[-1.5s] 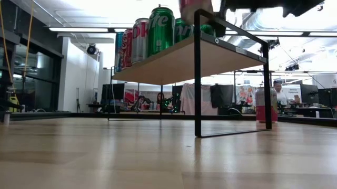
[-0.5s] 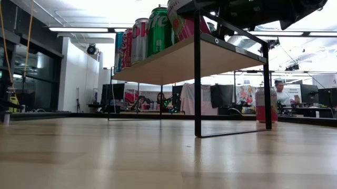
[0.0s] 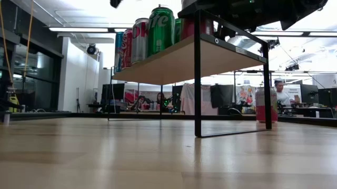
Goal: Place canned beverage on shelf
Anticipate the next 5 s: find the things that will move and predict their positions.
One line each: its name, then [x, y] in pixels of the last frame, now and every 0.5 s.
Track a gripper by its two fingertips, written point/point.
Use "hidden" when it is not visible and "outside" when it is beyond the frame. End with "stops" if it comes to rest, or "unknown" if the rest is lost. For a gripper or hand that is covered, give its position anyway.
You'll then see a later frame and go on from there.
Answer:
pink and white Spindrift can: [197, 20] [199, 19] [201, 19] [202, 18] [202, 18] [202, 18] [202, 18] [201, 19] [195, 20] [185, 23] [184, 23]
robot's right gripper: [178, 18]/[182, 44] [182, 12]/[183, 39] [185, 2]/[186, 31] [185, 2]/[186, 31] outside/[192, 27] outside/[220, 13] outside outside [212, 20]/[212, 20] [202, 24]/[202, 24] outside

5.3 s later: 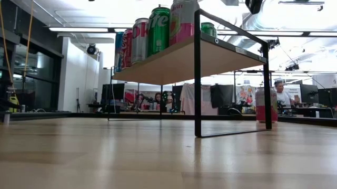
pink and white Spindrift can: [266, 105] [266, 105] [266, 105] [266, 105] [266, 105] [266, 105] [261, 104] [254, 69] hidden hidden hidden
robot's right gripper: outside outside outside [229, 36]/[241, 40] [247, 79]/[268, 78] [254, 97]/[274, 92] [251, 102]/[267, 99] [251, 75]/[264, 75] outside/[246, 5] outside outside

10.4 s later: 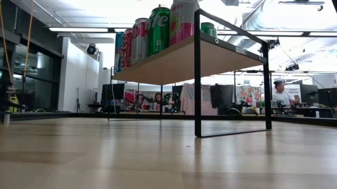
pink and white Spindrift can: hidden hidden hidden hidden hidden [246, 0] [239, 0] [234, 0] [232, 0] [227, 6] [223, 13]
robot's right gripper: outside outside outside outside outside outside outside outside outside outside/[219, 4] [202, 11]/[208, 22]

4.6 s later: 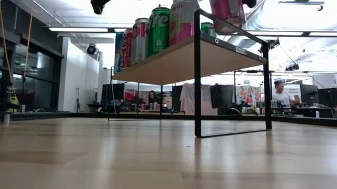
pink and white Spindrift can: [226, 7] [222, 15] [217, 22] [213, 28] [213, 28] [214, 28] [214, 28] [214, 28] [214, 28] [213, 29] [210, 29]
robot's right gripper: outside/[217, 8] [200, 17]/[206, 28] [200, 24]/[206, 37] [201, 26]/[207, 40] [205, 32]/[211, 44] [203, 26]/[209, 41] [215, 18]/[217, 33] [241, 17]/[241, 37] [237, 24]/[237, 30] [228, 25]/[228, 25] [222, 20]/[222, 20]

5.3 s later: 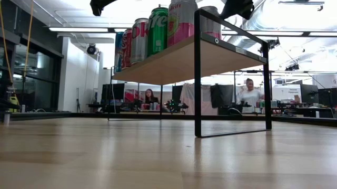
robot's left gripper: outside outside outside [88, 1]/[88, 1] [91, 19]/[91, 19] [92, 26]/[92, 26] stops
robot's right gripper: [220, 19]/[220, 19] [237, 5]/[237, 5] [238, 1]/[238, 1] outside [275, 9]/[275, 9] [281, 23]/[281, 23] [279, 13]/[279, 13] [268, 25]/[268, 25] [264, 38]/[264, 38] [260, 52]/[260, 52] [263, 44]/[263, 44]

